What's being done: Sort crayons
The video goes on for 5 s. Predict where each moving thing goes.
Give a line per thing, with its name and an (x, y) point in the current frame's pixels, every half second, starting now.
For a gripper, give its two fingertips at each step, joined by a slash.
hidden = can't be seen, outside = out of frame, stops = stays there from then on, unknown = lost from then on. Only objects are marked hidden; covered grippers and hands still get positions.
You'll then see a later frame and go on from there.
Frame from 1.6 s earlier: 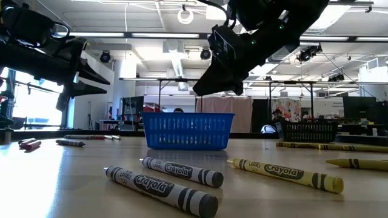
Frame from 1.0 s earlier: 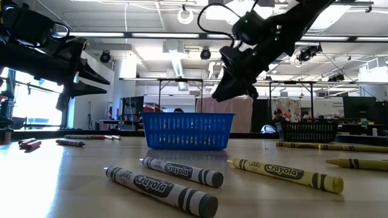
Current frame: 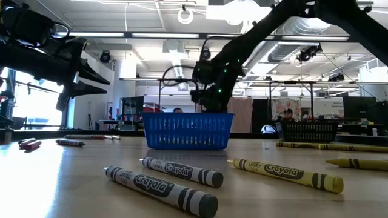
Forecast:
yellow crayon: (355, 148) (355, 148) (355, 148) (355, 148) (358, 148) (360, 148) (361, 148) (361, 148) (361, 148) (361, 148) (366, 139)
robot's right gripper: (204, 137)/(206, 137) (203, 134)/(205, 135) (274, 129)/(274, 130) (334, 134)/(334, 135) (384, 153)/(383, 153) (382, 153)/(381, 153) (357, 126)/(357, 126) (380, 133)/(380, 133) (387, 146)/(386, 146) outside/(387, 152) outside

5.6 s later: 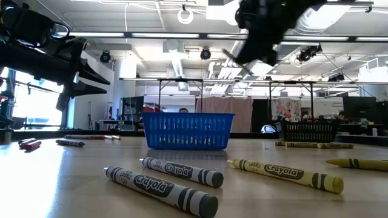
yellow crayon: (238, 62) (211, 107) (189, 142) stops
yellow crayon: (308, 145) (308, 145) (308, 145) (308, 145) (308, 145) (308, 145) (308, 145) (309, 145) (305, 144) (268, 118) (216, 83)
yellow crayon: (335, 146) (336, 146) (337, 146) (337, 146) (337, 146) (337, 146) (337, 146) (338, 146) (355, 148) (378, 151) hidden
robot's right gripper: (235, 63)/(235, 64) (195, 101)/(195, 101) (241, 94)/(241, 98) (330, 121)/(328, 122) (331, 136)/(329, 137) (332, 135)/(331, 136) (312, 135)/(311, 136) (298, 143)/(296, 144) (302, 153)/(301, 153) (250, 116)/(250, 116) (199, 68)/(199, 68)

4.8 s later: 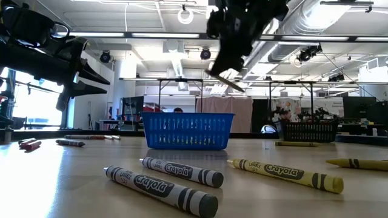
yellow crayon: (225, 81) (202, 87) (194, 141) stops
yellow crayon: (365, 164) (365, 164) (365, 164) (365, 164) (365, 164) (365, 164) (366, 165) (369, 166) (376, 172) (383, 178) (383, 178)
red crayon: hidden hidden hidden hidden hidden hidden hidden hidden hidden (337, 113) (283, 91)
robot's right gripper: (211, 74)/(211, 74) (183, 78)/(183, 79) (194, 80)/(195, 85) (277, 84)/(278, 88) (387, 122)/(382, 126) outside outside outside outside (335, 110)/(334, 110) (274, 88)/(274, 88)

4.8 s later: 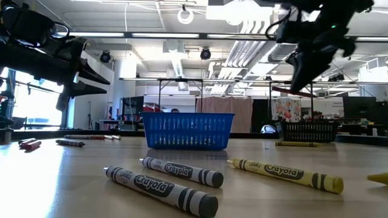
red crayon: (295, 93) (264, 90) (279, 111) hidden hidden hidden hidden hidden hidden hidden hidden
robot's right gripper: (292, 93)/(291, 93) (263, 90)/(263, 90) (278, 111)/(278, 111) (291, 120)/(292, 121) (276, 109)/(281, 114) (237, 94)/(238, 96) (207, 106)/(209, 107) (199, 123)/(198, 124) (202, 134)/(200, 133) (197, 137)/(195, 136) (196, 136)/(196, 136)

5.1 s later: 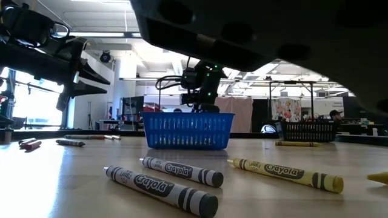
robot's right gripper: (197, 136)/(197, 136) (202, 138)/(202, 137) (208, 138)/(206, 138) (205, 139)/(203, 139) (205, 139)/(205, 139) (207, 129)/(207, 129) (239, 98)/(239, 98) (273, 80)/(273, 80) (293, 121)/(293, 121) (305, 140)/(301, 140) (290, 138)/(286, 136)

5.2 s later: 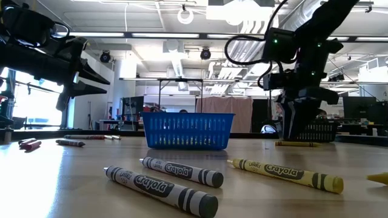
yellow crayon: (298, 144) (298, 144) (297, 144) (273, 127) (226, 82) (207, 81) (197, 87) (187, 91) (185, 119) (186, 138) (187, 142)
robot's right gripper: (292, 138)/(286, 137) (299, 154)/(293, 151) (294, 149)/(293, 149) (269, 131)/(269, 131) (217, 75)/(217, 75) (203, 77)/(202, 77) (184, 73)/(184, 74) (182, 81)/(182, 81) (180, 113)/(180, 113) (188, 90)/(190, 100) (195, 74)/(199, 83)

